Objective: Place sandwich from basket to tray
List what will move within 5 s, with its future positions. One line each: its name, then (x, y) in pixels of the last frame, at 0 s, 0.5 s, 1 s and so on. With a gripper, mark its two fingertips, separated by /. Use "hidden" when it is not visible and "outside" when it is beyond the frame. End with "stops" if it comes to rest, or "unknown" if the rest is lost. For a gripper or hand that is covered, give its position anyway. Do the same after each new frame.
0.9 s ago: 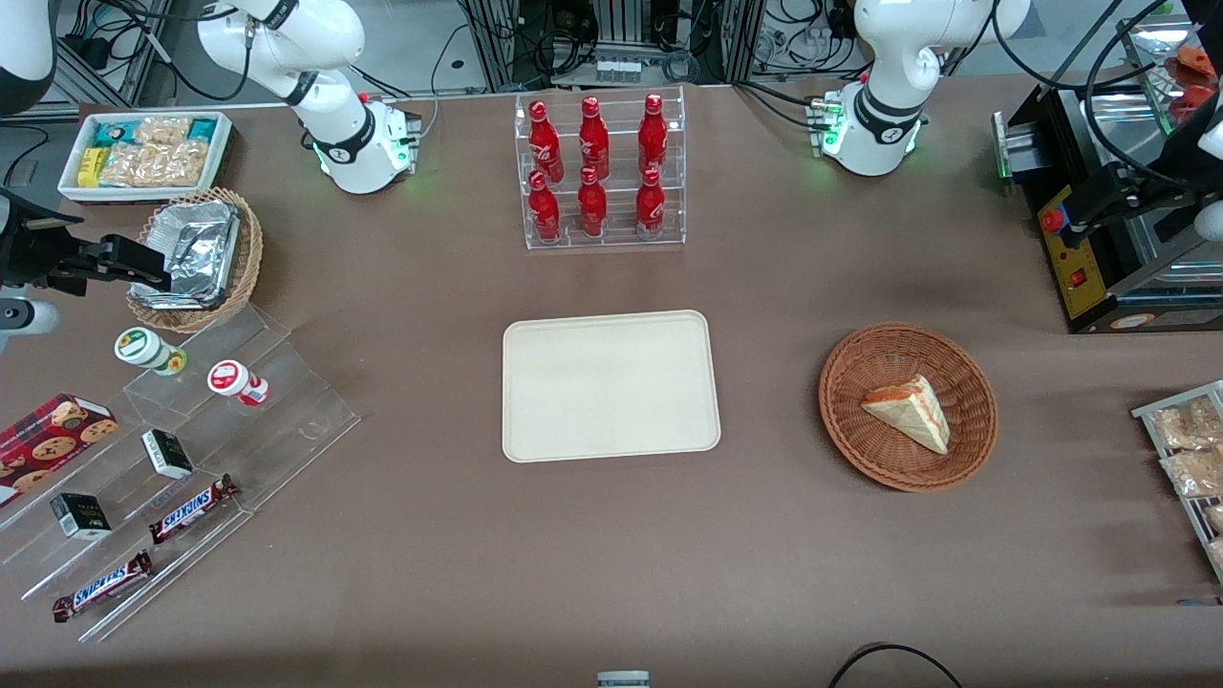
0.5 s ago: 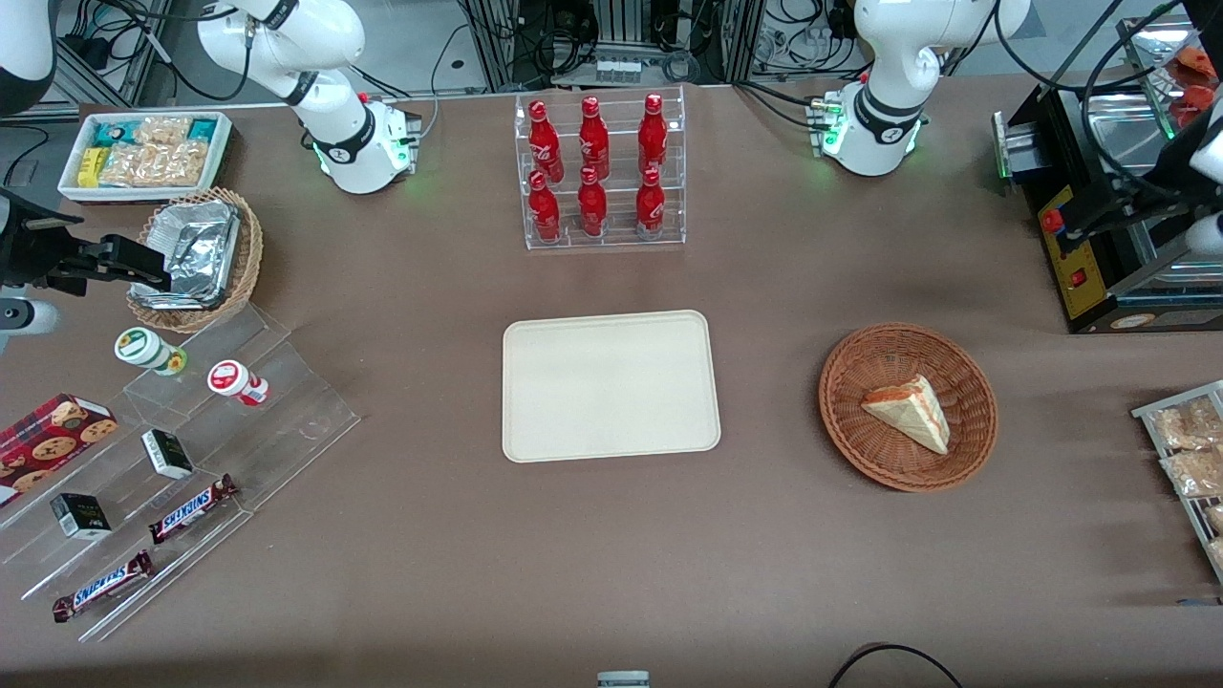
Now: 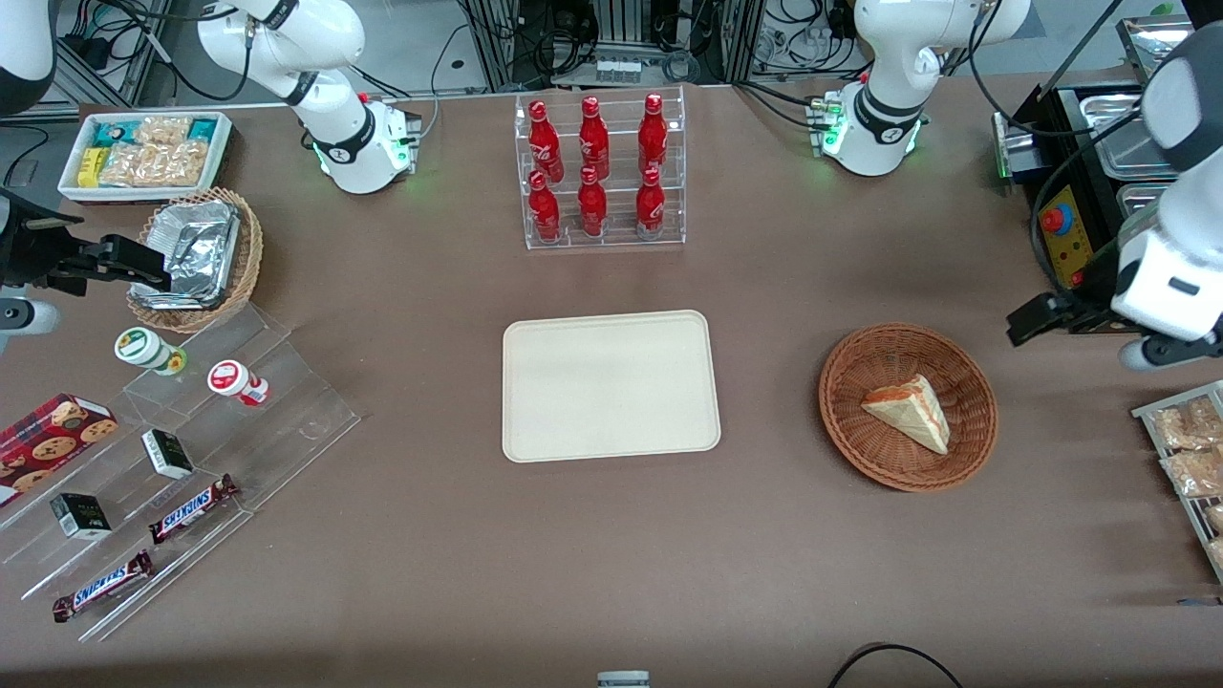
triangular sandwich: (912, 411) (912, 411) (912, 411) (912, 411) (912, 411) (912, 411) (912, 411) (912, 411) (906, 409) (896, 407) (886, 404)
gripper: (1015, 339)/(1083, 321) (965, 389)/(1011, 355) (923, 402)/(954, 363) (904, 403)/(935, 364) (902, 406)/(931, 368) (909, 413)/(936, 374) (904, 415)/(931, 376) (901, 416)/(927, 378) (910, 415)/(920, 397) (922, 409)/(926, 402) (912, 388)/(918, 381)

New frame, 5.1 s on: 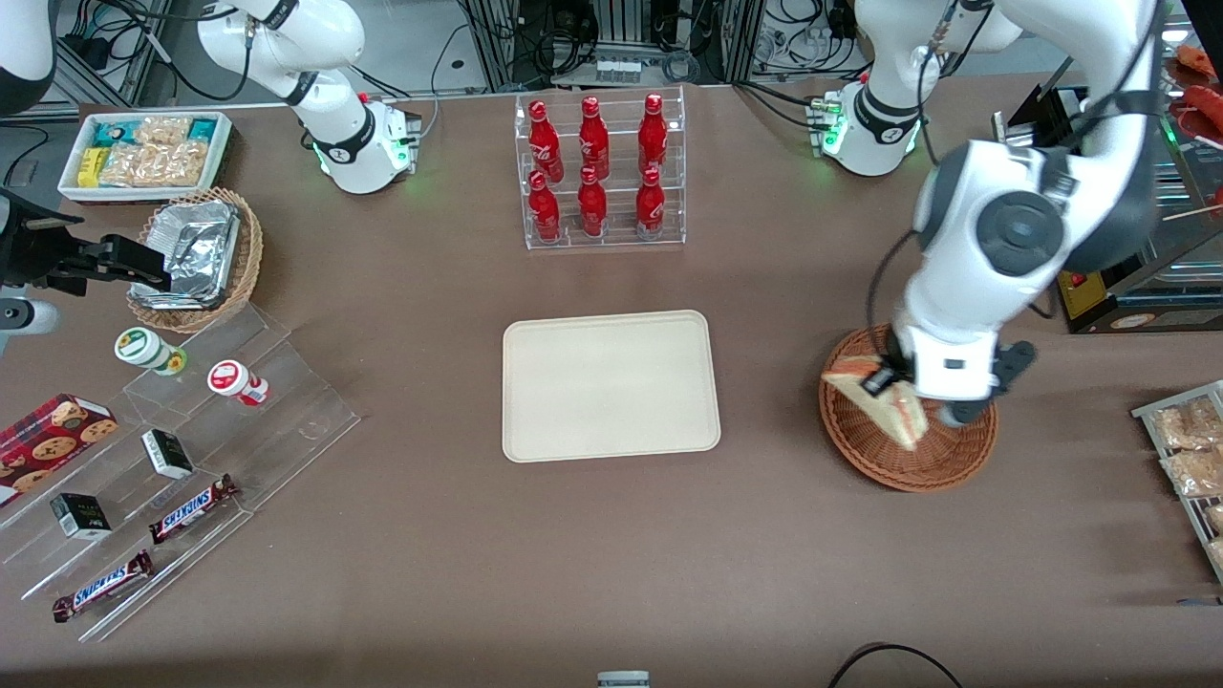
triangular sandwich: (883, 403) (764, 381) (656, 360) (623, 356) (609, 358) stops
gripper: (883, 386)/(890, 380) (734, 359)/(743, 355) (644, 333)/(653, 332) (618, 332)/(626, 332) (605, 340)/(612, 340) (590, 343)/(622, 343) (578, 341)/(630, 340) (614, 329)/(673, 322) (709, 333)/(774, 317) (821, 315)/(891, 301) (953, 278)/(1027, 271)

